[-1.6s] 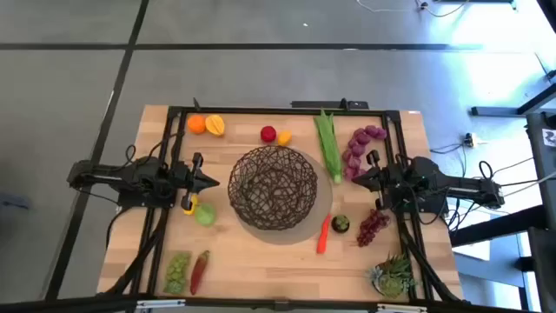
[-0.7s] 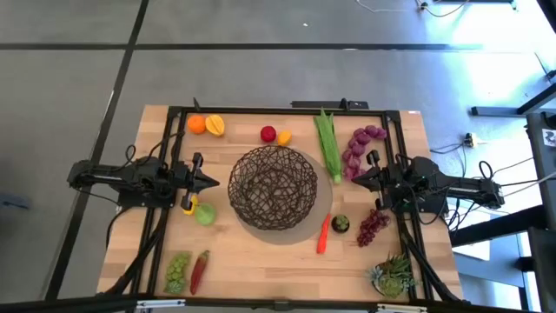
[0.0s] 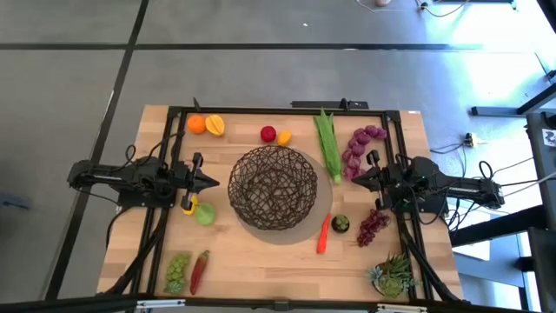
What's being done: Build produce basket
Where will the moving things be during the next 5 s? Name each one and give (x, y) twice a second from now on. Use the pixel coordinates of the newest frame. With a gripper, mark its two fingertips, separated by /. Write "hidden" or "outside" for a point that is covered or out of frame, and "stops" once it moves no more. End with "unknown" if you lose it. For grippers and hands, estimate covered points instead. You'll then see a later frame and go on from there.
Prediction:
robot's left gripper: (219, 184)/(219, 184) (219, 184)/(219, 184) (219, 184)/(219, 184) (219, 184)/(219, 184) (218, 177)/(218, 177) (215, 165)/(215, 165) (216, 165)/(216, 165) (213, 170)/(213, 170) stops
robot's right gripper: (351, 180)/(351, 180) (352, 179)/(352, 179) (356, 152)/(356, 152) (349, 148)/(349, 148) (344, 159)/(344, 159) (352, 171)/(352, 170) (353, 172)/(353, 171) (355, 182)/(356, 176) (353, 205)/(351, 198) (347, 217)/(345, 211) (343, 223)/(341, 217)

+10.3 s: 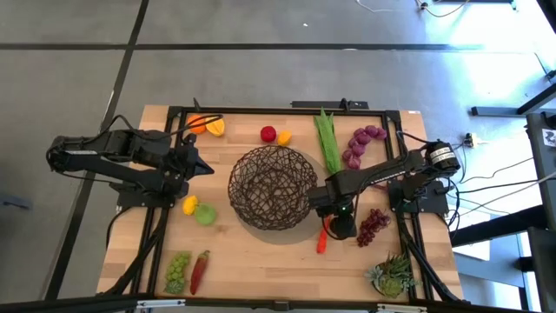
dark mangosteen: (339, 224) (339, 224) hidden hidden (309, 171) (283, 160) (277, 172) stops
robot's right gripper: (343, 225)/(342, 219) (342, 223)/(342, 222) (338, 222)/(338, 221) (350, 208)/(350, 208) (316, 161)/(316, 161) (288, 157)/(288, 157) (281, 171)/(281, 171) (278, 173)/(278, 171) (276, 173)/(277, 167) (273, 167)/(275, 161) (269, 156)/(270, 149)

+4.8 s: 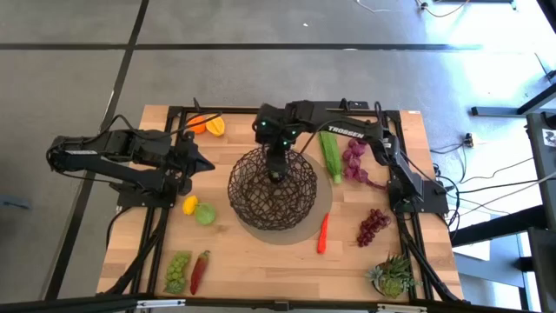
round green fruit: (204, 214) (204, 214) (204, 214) (204, 214) (204, 214) (205, 214) (205, 214) (207, 211) (208, 205) (210, 199) (221, 190)
robot's left gripper: (215, 167)/(215, 167) (201, 184)/(201, 184) (194, 189)/(194, 191) (189, 190)/(192, 193) (195, 200)/(198, 202) (195, 204)/(198, 207) (197, 205)/(200, 208) (199, 207)/(199, 207) (200, 209)/(200, 209) (202, 195)/(202, 195) (207, 177)/(207, 177)
robot's right gripper: (268, 158)/(269, 152) (271, 156)/(271, 148) (273, 156)/(273, 148) (274, 162)/(274, 154) (275, 165)/(274, 158) (275, 165)/(275, 158) (275, 165)/(275, 158) (275, 165)/(275, 158) (275, 165)/(275, 158) (276, 165)/(275, 157) (279, 153)/(279, 145)

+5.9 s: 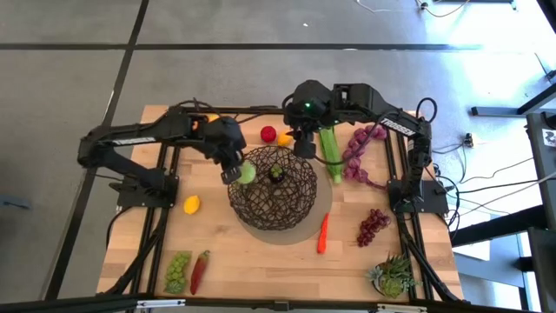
round green fruit: (244, 172) (253, 176) (260, 178) stops
robot's left gripper: (242, 164)/(242, 164) (254, 168)/(254, 168) (262, 170)/(262, 170) (262, 166)/(262, 166) (262, 164)/(262, 166) (259, 154)/(260, 158) (230, 152)/(232, 155) (209, 176)/(211, 178) (197, 209)/(200, 211) (188, 193)/(191, 195) (204, 154)/(207, 156)
robot's right gripper: (287, 135)/(288, 126) (288, 136)/(289, 127) (289, 136)/(290, 128) (290, 137)/(290, 128) (290, 136)/(291, 128) (290, 137)/(291, 128) (301, 140)/(301, 131) (310, 154)/(309, 145) (312, 172)/(309, 163) (309, 171)/(308, 162) (307, 160)/(308, 151)

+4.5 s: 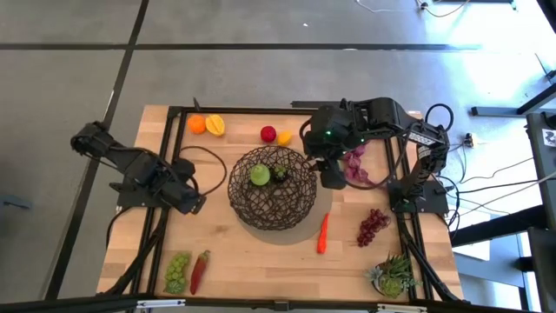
robot's left gripper: (188, 193)/(191, 195) (204, 154)/(207, 156) (215, 131)/(217, 134) (218, 121)/(221, 122) (213, 118)/(216, 117) (213, 115)/(216, 114) (214, 119)/(217, 118) (213, 121)/(216, 120) (211, 120)/(214, 120) (209, 119)/(212, 119) (208, 124)/(208, 124)
robot's right gripper: (309, 171)/(308, 162) (307, 160)/(308, 151) (307, 149)/(308, 141) (307, 142)/(308, 133) stops

